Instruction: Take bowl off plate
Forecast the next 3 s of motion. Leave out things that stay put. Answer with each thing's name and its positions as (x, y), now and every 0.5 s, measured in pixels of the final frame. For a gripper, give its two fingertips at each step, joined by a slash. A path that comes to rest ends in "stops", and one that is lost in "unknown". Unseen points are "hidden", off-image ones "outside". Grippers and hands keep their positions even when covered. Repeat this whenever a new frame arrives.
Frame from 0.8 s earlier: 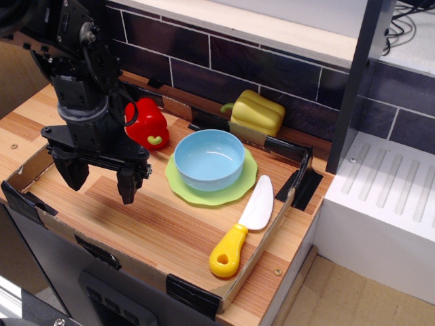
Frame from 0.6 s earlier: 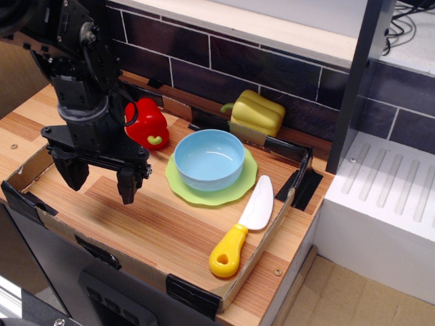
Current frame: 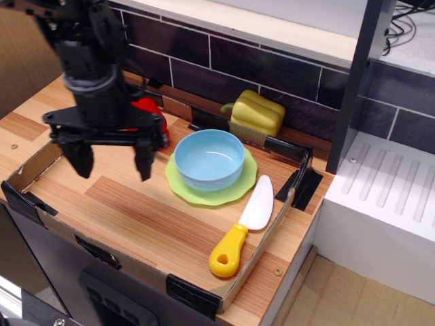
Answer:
light blue bowl: (209, 160) (209, 160) (209, 160) (217, 159) (226, 151) (155, 166) (109, 184)
black robot gripper: (86, 177)/(145, 180) (128, 160)/(185, 156) (155, 169)/(200, 166) (178, 170)/(192, 169) (185, 162)/(196, 160) (114, 176)/(123, 174) (68, 193)/(79, 193)

